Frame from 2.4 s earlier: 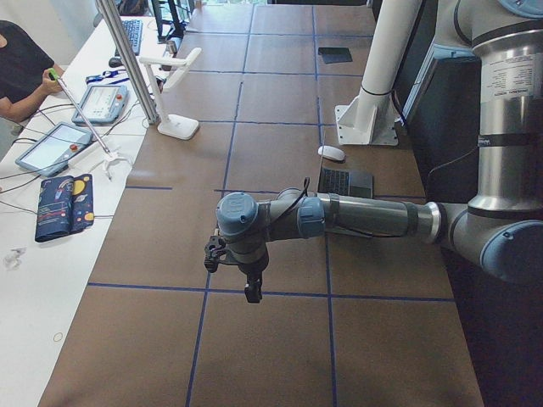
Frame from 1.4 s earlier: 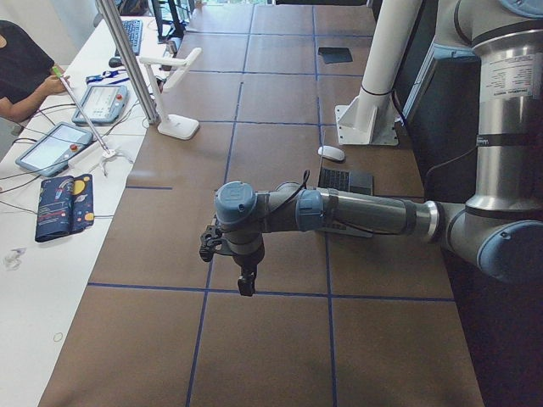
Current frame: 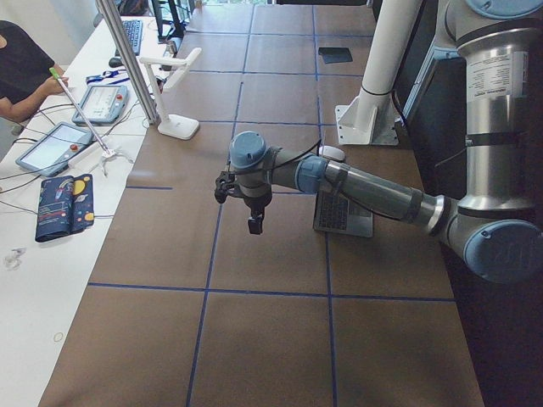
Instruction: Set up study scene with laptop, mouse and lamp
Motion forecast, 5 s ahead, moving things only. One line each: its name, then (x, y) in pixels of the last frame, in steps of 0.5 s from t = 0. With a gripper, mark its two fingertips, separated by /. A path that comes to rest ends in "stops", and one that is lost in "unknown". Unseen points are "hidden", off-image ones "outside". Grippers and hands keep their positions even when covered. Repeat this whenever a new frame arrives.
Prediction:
grey laptop: (342, 200) (342, 200) (342, 200) (342, 200) (342, 200) (342, 200) (342, 201) (341, 202) (326, 202) (305, 196) (264, 164)
robot's left gripper: (260, 230)/(266, 204) (287, 190)/(284, 166) (310, 167)/(297, 148) (321, 160)/(302, 147) (330, 156)/(309, 145) (333, 161)/(312, 151) (331, 168)/(314, 162) (323, 166)/(319, 165) (310, 165)/(308, 165) (274, 150)/(273, 149) (250, 131)/(249, 130)

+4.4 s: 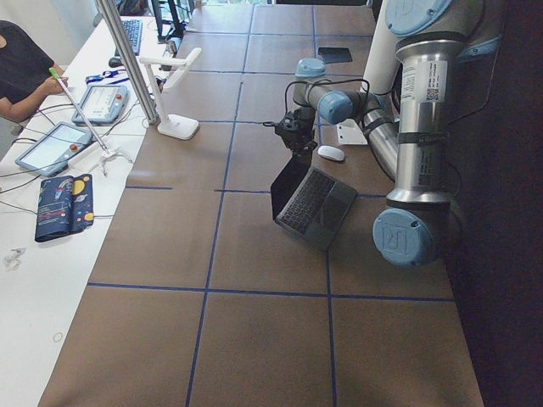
grey laptop: (311, 202) (271, 169) (253, 147) (247, 131) (244, 123) (243, 119) stops
robot's left gripper: (281, 153)/(279, 152) (253, 135)/(252, 134) (235, 109)/(234, 109) (234, 97)/(233, 96) (232, 90)/(231, 90) (227, 89)/(226, 89) (228, 89)/(223, 88) (237, 85)/(219, 80) (251, 86)/(232, 78) (274, 99)/(257, 88) (296, 116)/(285, 102)

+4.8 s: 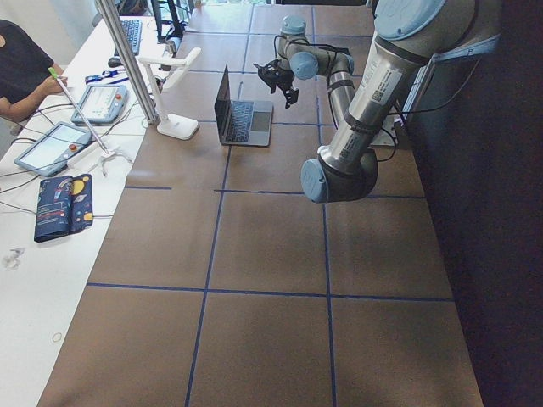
robot's left gripper: (286, 108)/(273, 94) (304, 123)/(295, 109) (314, 130)/(307, 115) (325, 134)/(324, 119) (326, 132)/(326, 116) (326, 131)/(326, 115) (326, 131)/(325, 115) (326, 130)/(325, 114) stops
robot's right gripper: (283, 6)/(281, 1) (287, 14)/(286, 9) (294, 32)/(296, 27) (303, 44)/(304, 37) (314, 44)/(314, 37) (320, 49)/(322, 42) (322, 51)/(324, 44) (323, 52)/(324, 46) (324, 53)/(324, 48) stops

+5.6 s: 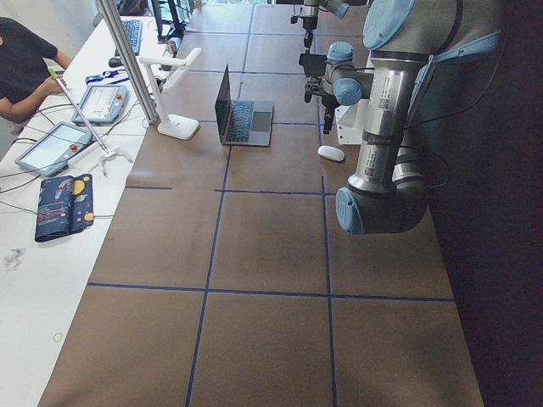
white computer mouse: (332, 153) (332, 153) (332, 153) (332, 153) (332, 153) (332, 153) (332, 153) (332, 153) (331, 153) (329, 150) (314, 132)
black mouse pad: (316, 65) (298, 72) (280, 79) (262, 84) (249, 88) stops
robot's left gripper: (326, 133)/(328, 117) (325, 141)/(331, 127) (323, 143)/(331, 130) (323, 144)/(332, 131) (325, 149)/(333, 136) (324, 155)/(333, 142) (326, 159)/(335, 147) (329, 159)/(338, 147) (329, 160)/(338, 148) (329, 159)/(335, 151) (319, 148)/(325, 140)
robot's right gripper: (307, 56)/(307, 56) (288, 62)/(288, 62) (262, 73)/(262, 73) (243, 78)/(243, 78) (239, 79)/(241, 78) (235, 65)/(243, 64) (237, 60)/(246, 59) (238, 61)/(246, 60) (238, 61)/(247, 60) (238, 61)/(247, 60) (239, 55)/(248, 55)

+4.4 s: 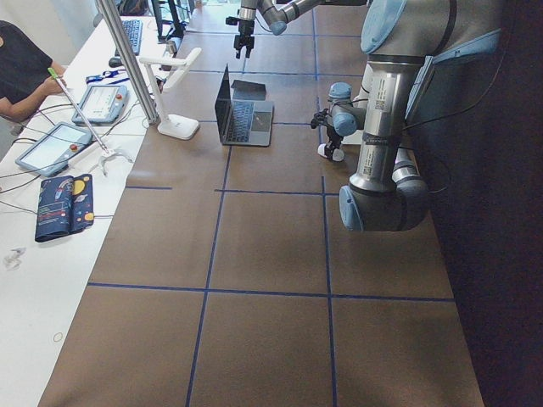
white computer mouse: (331, 153) (316, 135) (302, 117) (286, 103) (271, 92) (258, 83) (256, 84) (253, 85) (251, 87) stops
robot's left gripper: (330, 160)/(336, 151) (322, 152)/(328, 144) (306, 129)/(312, 121) (289, 111)/(294, 103) (270, 96)/(274, 88) (261, 91)/(265, 84) (258, 91)/(261, 84) (254, 91)/(257, 84) (250, 92)/(253, 85) (249, 94)/(253, 83) (249, 90)/(252, 77)
robot's right gripper: (238, 61)/(247, 60) (239, 58)/(248, 57) (238, 40)/(247, 41) (239, 30)/(248, 30) stops

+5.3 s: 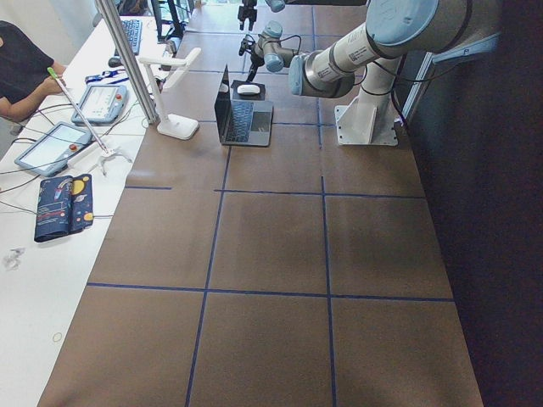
robot's left gripper: (248, 83)/(252, 71) (248, 69)/(252, 56) (250, 66)/(254, 52) (247, 80)/(252, 65) (230, 104)/(238, 88) (210, 149)/(224, 134) (208, 222)/(223, 203) (204, 249)/(217, 223) (211, 283)/(223, 254) (216, 302)/(225, 271) (218, 296)/(225, 265)
robot's right gripper: (242, 32)/(250, 32) (241, 30)/(249, 31) (243, 25)/(249, 25) (251, 22)/(256, 21) (260, 17)/(261, 11) (267, 2)/outside (270, 2)/outside (270, 2)/outside (271, 3)/outside (272, 8)/(272, 1) (273, 11)/(272, 5)

